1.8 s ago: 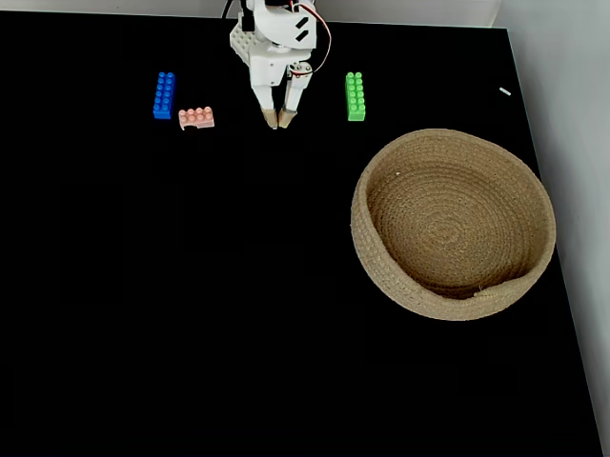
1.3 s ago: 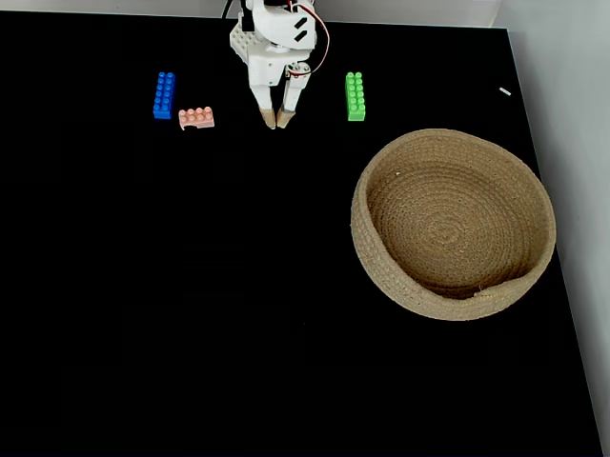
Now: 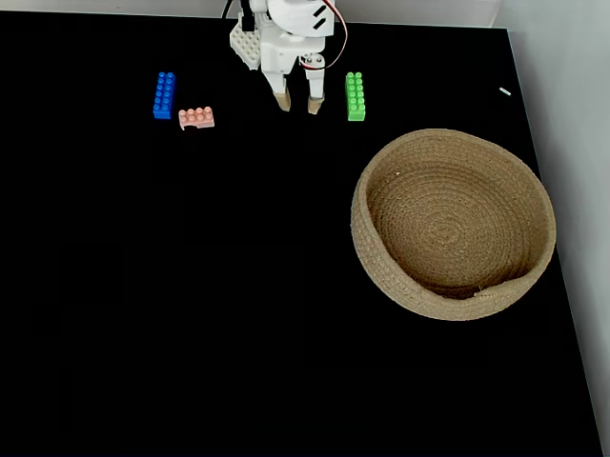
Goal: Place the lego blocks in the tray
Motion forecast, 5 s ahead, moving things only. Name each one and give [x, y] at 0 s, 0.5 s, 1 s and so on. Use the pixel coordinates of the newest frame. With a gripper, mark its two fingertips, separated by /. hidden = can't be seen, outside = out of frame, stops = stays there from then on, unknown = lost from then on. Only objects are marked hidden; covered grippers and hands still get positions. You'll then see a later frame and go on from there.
green lego block: [356, 96] [356, 96] [356, 96] [356, 96] [364, 101] [377, 110] [391, 119] [398, 155] [400, 208] [392, 203] [383, 198]
white robot gripper: [286, 109]/[313, 112] [309, 84]/[344, 86] [326, 89]/[367, 89] [329, 99]/[372, 98] [337, 107]/[378, 106] [355, 117]/[393, 116] [374, 126]/[407, 126] [383, 147]/[430, 142] [387, 173]/[457, 163] [284, 148]/[336, 155] [181, 122]/[215, 148]

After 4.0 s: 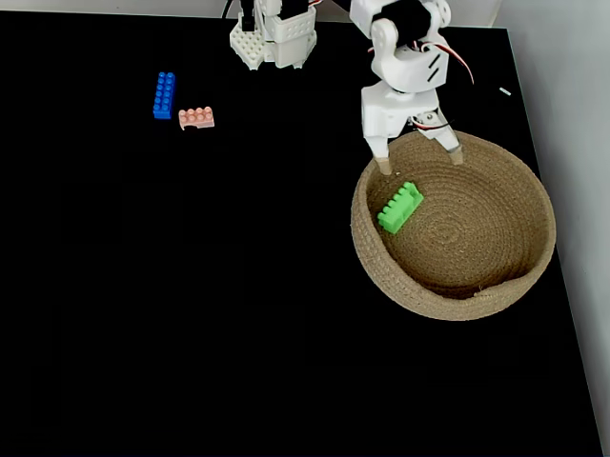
green lego block: [400, 208] [392, 203] [383, 198] stops
pink lego block: [196, 118] [196, 118] [196, 118] [196, 118] [196, 118] [196, 118] [196, 118] [196, 118] [192, 120] [264, 136] [404, 178]
white robot gripper: [387, 173]/[457, 163] [284, 148]/[336, 155] [181, 122]/[215, 148] [158, 106]/[181, 139] [165, 95]/[187, 131] [171, 93]/[191, 129] [179, 98]/[199, 133] [190, 101]/[205, 133] [191, 111]/[198, 133] [259, 129]/[281, 148] [390, 177]/[420, 182]

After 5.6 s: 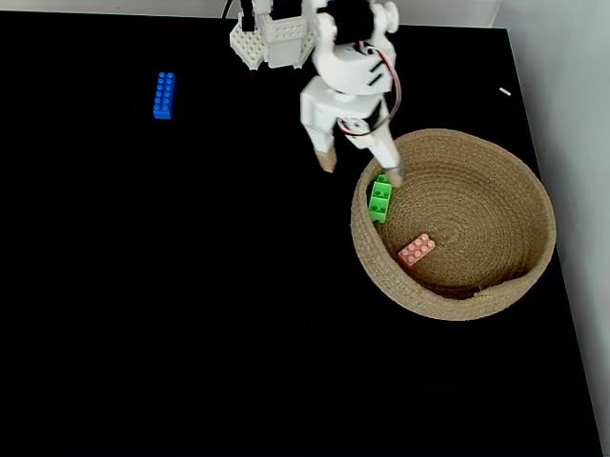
blue lego block: [164, 95] [164, 95] [164, 95] [164, 95] [164, 95] [158, 106] [171, 128] [275, 165] [379, 203] [463, 233] [464, 234]
white robot gripper: [330, 170]/[397, 186] [250, 137]/[309, 148] [171, 105]/[221, 111] [137, 98]/[182, 103] [144, 99]/[182, 105] [144, 107]/[174, 116] [157, 125]/[184, 136] [249, 150]/[287, 156] [340, 175]/[391, 175] [391, 190]/[443, 186] [279, 164]/[288, 165]

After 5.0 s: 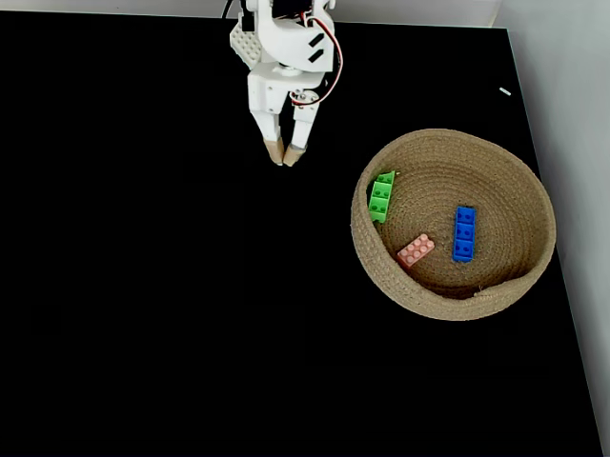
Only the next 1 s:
white robot gripper: [279, 164]/[288, 165] [267, 140]/[275, 140] [270, 130]/[279, 129]

